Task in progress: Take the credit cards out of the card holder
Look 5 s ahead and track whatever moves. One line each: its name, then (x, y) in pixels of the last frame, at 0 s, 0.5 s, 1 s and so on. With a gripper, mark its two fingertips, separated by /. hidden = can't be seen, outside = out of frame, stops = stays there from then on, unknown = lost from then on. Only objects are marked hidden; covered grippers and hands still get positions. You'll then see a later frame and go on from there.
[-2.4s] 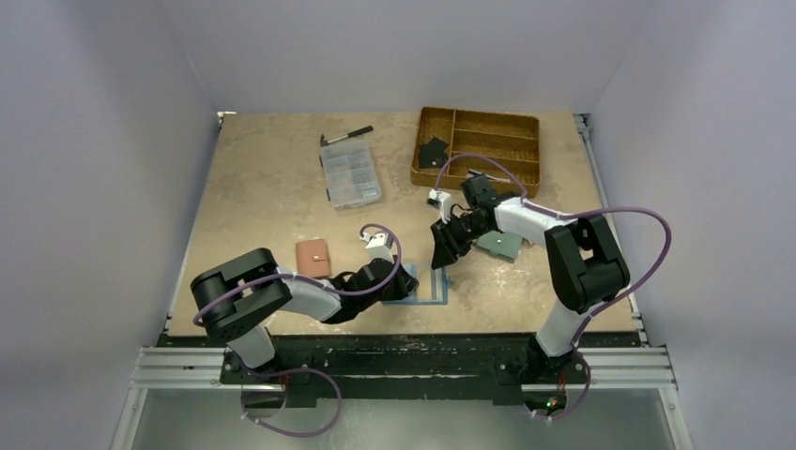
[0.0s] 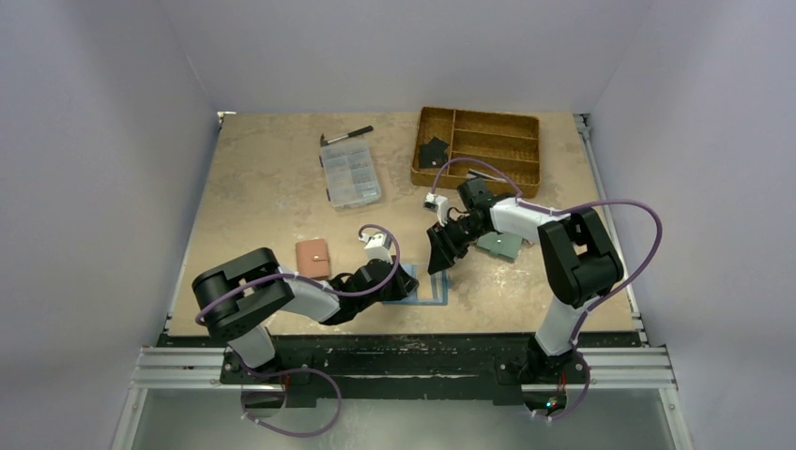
orange credit card: (429, 285) (427, 289) (427, 291) (426, 292) (425, 294) (425, 298) stops
left gripper: (414, 291)/(418, 283) (413, 295)/(417, 287) (412, 297)/(415, 290) (412, 297)/(416, 290) (413, 298)/(418, 291) (412, 302)/(425, 291) stops

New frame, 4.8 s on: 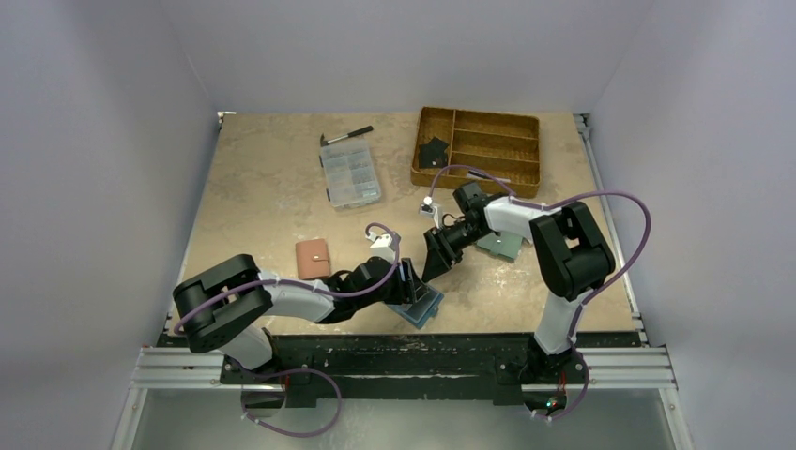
blue card holder: (412, 297) (412, 297) (412, 297) (412, 297) (412, 297) (412, 297) (412, 297) (412, 297) (412, 297) (401, 298) (394, 298)

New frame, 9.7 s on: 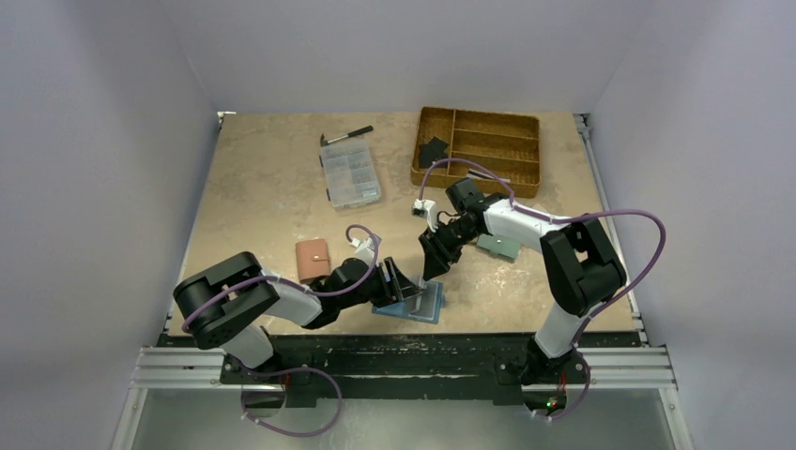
blue card holder: (408, 300) (408, 300) (408, 299) (407, 299) (407, 300) (407, 300) (406, 299) (403, 297) (398, 292) (399, 285) (403, 278)
orange credit card: (422, 301) (422, 301) (422, 300) (421, 298) (420, 299) (420, 300) (419, 299) (415, 297) (409, 292) (410, 285) (413, 278)
left gripper: (403, 300)/(420, 290) (403, 300)/(420, 290) (402, 300)/(420, 290) (401, 300)/(419, 291) (400, 301)/(419, 291) (398, 302)/(417, 293) (394, 303)/(409, 297) (392, 300)/(399, 296) (388, 296)/(394, 291) (389, 292)/(395, 286) (393, 287)/(400, 281)
right gripper: (423, 280)/(442, 272) (424, 280)/(442, 272) (426, 281)/(442, 274) (427, 281)/(443, 275) (421, 283)/(437, 278) (414, 288)/(429, 284) (411, 292)/(427, 286) (417, 292)/(434, 284) (424, 286)/(442, 277) (422, 284)/(441, 276) (419, 281)/(439, 273)

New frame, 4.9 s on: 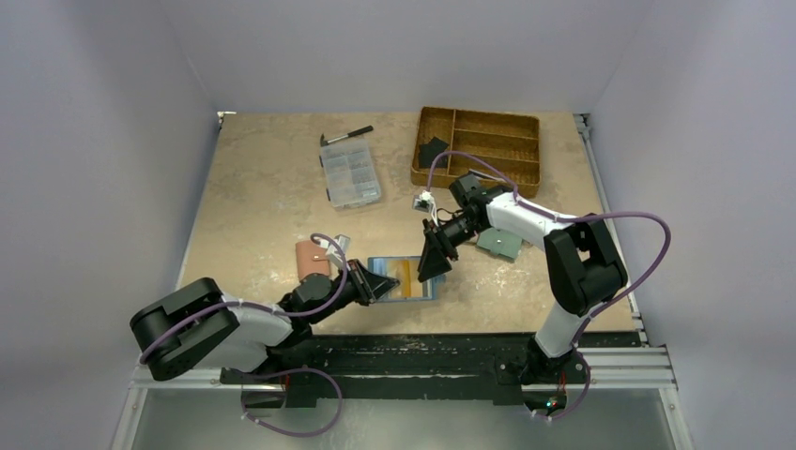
blue card holder: (403, 278) (406, 278) (411, 279) (409, 281) (393, 285) (386, 291) stops
orange credit card: (413, 278) (417, 278) (422, 279) (422, 281) (419, 284) (426, 271) (448, 224) (471, 178) (484, 159) (490, 143) (493, 131)
left gripper: (392, 287)/(399, 281) (399, 287)/(407, 281) (402, 287)/(410, 281) (397, 286)/(406, 279) (384, 289)/(393, 280) (372, 294)/(382, 281) (370, 292)/(379, 274) (378, 275)/(388, 255) (388, 262)/(402, 233) (387, 265)/(408, 228) (384, 262)/(406, 225)
right gripper: (419, 281)/(439, 273) (418, 277)/(434, 271) (419, 275)/(426, 272) (419, 277)/(425, 274) (424, 279)/(429, 276) (435, 266)/(440, 266) (458, 222)/(461, 223) (481, 177)/(483, 181) (493, 158)/(495, 162) (497, 143)/(500, 147) (499, 132)/(501, 136)

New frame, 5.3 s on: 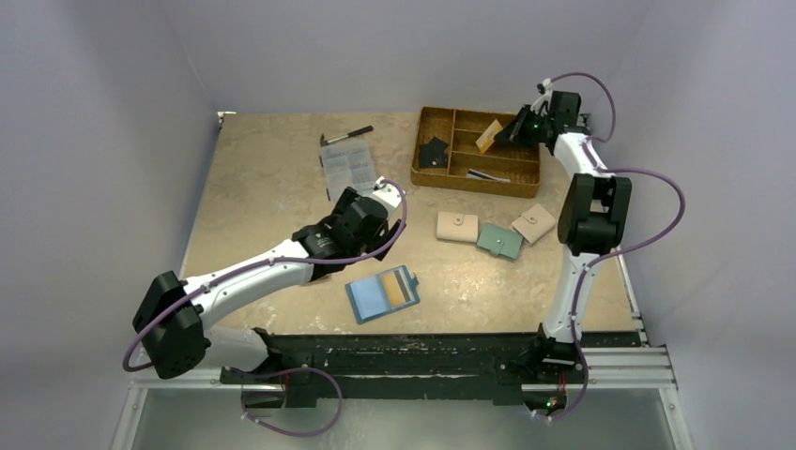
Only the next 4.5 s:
orange credit card: (489, 135) (499, 102) (499, 121) (497, 132) stops
left gripper: (383, 261)/(405, 224) (382, 261)/(404, 224) (382, 261)/(403, 224) (382, 262)/(404, 225) (383, 268)/(405, 238) (381, 281)/(398, 264) (383, 290)/(402, 278) (413, 280)/(429, 271) (423, 275)/(438, 263) (433, 269)/(447, 255)
right gripper: (494, 137)/(496, 140) (502, 105)/(505, 108) (504, 120)/(509, 126) (512, 125)/(522, 132) (503, 150)/(518, 161) (489, 220)/(512, 232) (486, 244)/(513, 256) stops

